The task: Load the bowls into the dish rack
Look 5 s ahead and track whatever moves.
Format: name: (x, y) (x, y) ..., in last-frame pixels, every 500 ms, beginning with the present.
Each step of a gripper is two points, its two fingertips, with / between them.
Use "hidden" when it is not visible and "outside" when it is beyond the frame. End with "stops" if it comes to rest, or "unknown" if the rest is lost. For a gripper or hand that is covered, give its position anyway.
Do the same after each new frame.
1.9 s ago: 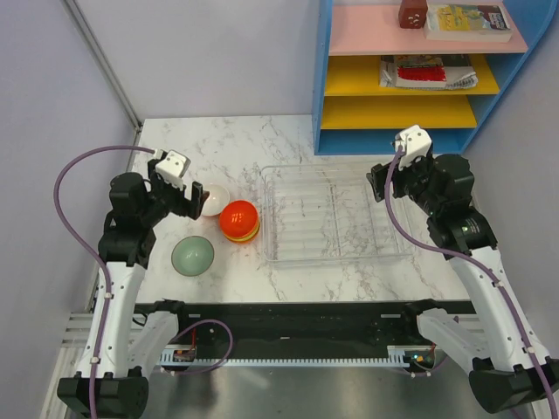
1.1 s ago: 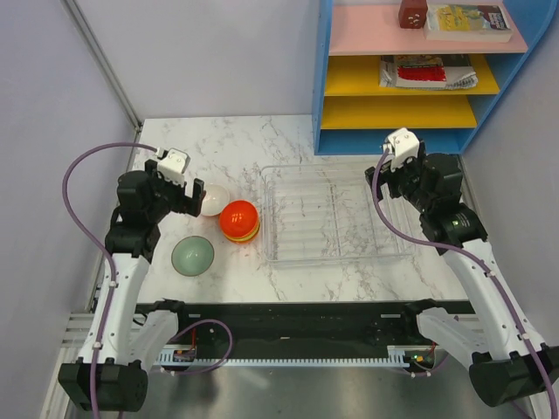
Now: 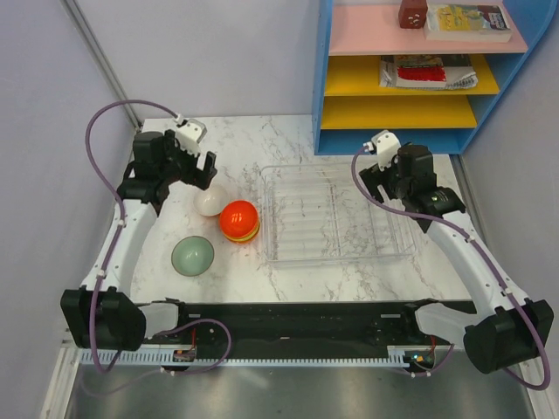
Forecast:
clear wire dish rack: (336, 214) (336, 214) (336, 214) (335, 214) (327, 213) (322, 211) (321, 209) (329, 211) (340, 216) (349, 220) (363, 227)
orange bowl: (238, 218) (238, 218) (238, 218) (238, 218) (236, 220) (233, 227) (230, 234) (228, 251) (234, 293) (246, 302) (249, 304)
lime green bowl: (239, 223) (239, 223) (239, 223) (239, 223) (238, 224) (235, 230) (234, 235) (234, 246) (240, 271) (245, 272) (245, 271)
red-orange bowl: (240, 226) (240, 226) (240, 226) (240, 226) (239, 227) (237, 232) (236, 237) (236, 241) (241, 249) (245, 245) (246, 244)
robot's left gripper: (191, 156)/(216, 171) (239, 131)/(260, 146) (254, 126)/(274, 142) (262, 138)/(279, 155) (263, 146)/(278, 164) (273, 151)/(286, 171) (274, 151)/(286, 171) (279, 161)/(290, 181) (286, 169)/(295, 189) (290, 174)/(298, 194) (302, 200)/(307, 218)
robot's right gripper: (376, 186)/(405, 169) (388, 224)/(410, 199) (400, 252)/(413, 223) (404, 264)/(414, 235) (403, 243)/(418, 216) (401, 227)/(420, 202) (407, 209)/(430, 187) (411, 199)/(436, 179) (416, 196)/(442, 177) (418, 193)/(444, 175) (401, 190)/(426, 173)

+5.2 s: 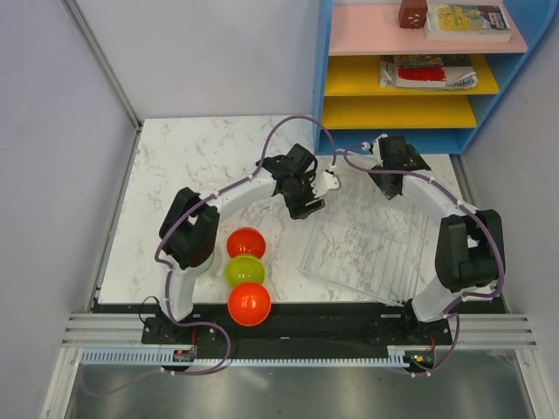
clear wire dish rack: (368, 229) (368, 229) (368, 229) (366, 228) (364, 228) (362, 227) (358, 227) (355, 226) (354, 227) stops
robot's left gripper: (301, 200)/(306, 218) (287, 165)/(298, 182) (307, 163)/(316, 181) (319, 171)/(327, 189) (321, 180)/(329, 196) (320, 179)/(328, 195) (318, 181)/(325, 195) (314, 181)/(321, 193) stops
robot's right gripper: (399, 190)/(424, 172) (390, 183)/(416, 166) (380, 174)/(406, 159) (416, 155)/(451, 146) (461, 195)/(497, 192) (433, 203)/(465, 195) (432, 196)/(463, 187) (423, 181)/(452, 170) (398, 180)/(428, 172) (399, 204)/(429, 200) (402, 204)/(419, 202)

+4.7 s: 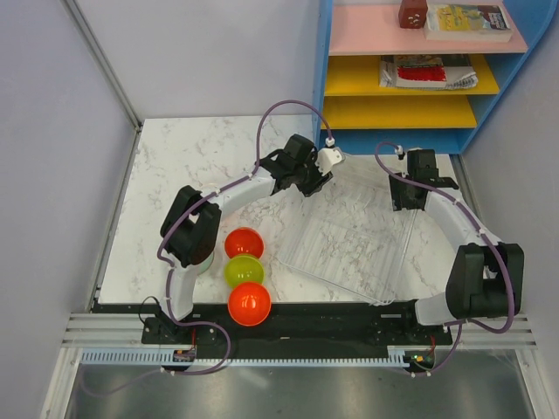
clear wire dish rack: (351, 229) (350, 229) (350, 229) (348, 230) (346, 225) (344, 222) (337, 216) (334, 208) stops
robot's left gripper: (315, 180)/(320, 190) (314, 180)/(319, 190) (313, 180)/(319, 189) (312, 180)/(318, 188) (311, 180)/(316, 188) (306, 180)/(312, 188) (290, 181)/(296, 188) (279, 181)/(290, 194) (271, 177)/(287, 196) (261, 168)/(278, 192) (235, 230)/(242, 260)
robot's right gripper: (400, 206)/(422, 203) (402, 203)/(419, 202) (404, 203)/(429, 205) (413, 198)/(423, 200) (416, 195)/(416, 195) (414, 184)/(414, 184) (394, 176)/(394, 176) (377, 158)/(377, 158) (357, 156)/(375, 152) (361, 142)/(387, 136) (367, 151)/(394, 142)

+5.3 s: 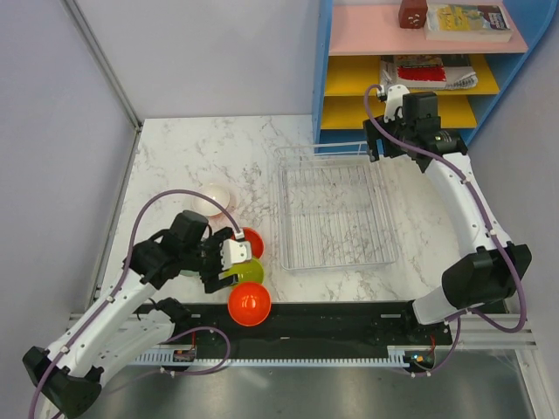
orange bowl: (249, 304) (249, 304) (249, 304) (248, 303) (247, 300) (249, 286) (250, 257) (251, 246) (255, 228) (268, 205) (290, 193)
lime green bowl: (244, 271) (244, 271) (244, 271) (243, 271) (245, 269) (244, 261) (242, 237) (237, 218) hidden (233, 214) (233, 214)
red-orange bowl: (244, 244) (244, 244) (243, 244) (243, 242) (246, 241) (244, 234) (243, 210) (243, 194) (248, 191) stops
robot's left gripper: (231, 252)/(235, 282) (234, 269)/(235, 296) (242, 269)/(243, 295) (246, 271)/(247, 289) (248, 280)/(248, 280) (250, 268)/(250, 268) (251, 243)/(251, 243) (248, 228)/(248, 228) (248, 205)/(248, 205) (265, 182)/(265, 182) (285, 172)/(285, 172)
robot's right gripper: (368, 150)/(396, 141) (369, 155)/(396, 146) (367, 158)/(394, 148) (367, 158)/(394, 148) (367, 157)/(394, 148) (367, 157)/(394, 148) (367, 156)/(394, 148) (367, 156)/(394, 148) (352, 162)/(378, 152) (323, 171)/(334, 166) (310, 175)/(313, 177)

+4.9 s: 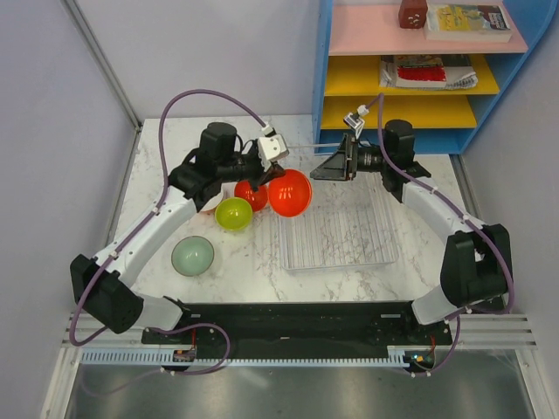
orange bowl: (290, 193) (290, 192) (291, 190) (291, 193) (313, 188) (354, 195) (370, 207) (369, 210) (367, 211) hidden hidden
robot's left gripper: (285, 172)/(285, 172) (287, 169)/(287, 169) (287, 169)/(287, 169) (287, 167)/(289, 173) (256, 147)/(274, 174) (235, 180)/(253, 203) (224, 178)/(242, 199) (225, 185)/(236, 207) (230, 197)/(233, 204) (234, 198)/(234, 198) (234, 190)/(234, 190)
robot's right gripper: (311, 175)/(314, 177) (302, 184)/(305, 186) (301, 187)/(303, 188) (301, 189)/(305, 189) (311, 189)/(324, 186) (352, 195)/(372, 185) (361, 212)/(379, 197) (361, 212)/(379, 196) (359, 214)/(376, 198) (357, 216)/(372, 199) (354, 220)/(366, 202)

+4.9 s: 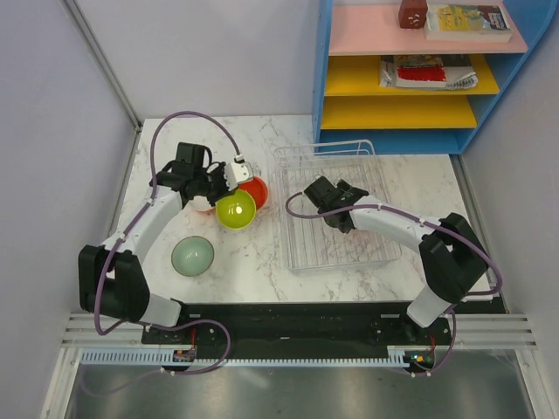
lime green bowl: (236, 209) (234, 207) (233, 207) (238, 205) (257, 195) (276, 197) (281, 200) (281, 199) (281, 199) (282, 199) (287, 202)
red-orange bowl: (251, 193) (251, 193) (253, 194) (256, 194) (261, 195) stops
robot's left gripper: (234, 192)/(234, 192) (231, 188)/(231, 188) (229, 188)/(229, 188) (234, 188)/(234, 188) (255, 174)/(255, 174) (278, 177)/(278, 177) (280, 179)/(280, 179) (280, 180)/(280, 180) (280, 179)/(280, 179) (281, 179)/(281, 179) (267, 155)/(278, 185)
robot's right gripper: (355, 219)/(368, 201) (345, 235)/(359, 210) (350, 231)/(365, 206) (344, 223)/(362, 198) (305, 201)/(321, 180) (294, 207)/(299, 198) (294, 202)/(300, 194) (294, 200)/(299, 196) (294, 198)/(294, 198) (295, 197)/(294, 198) (297, 200)/(301, 200)

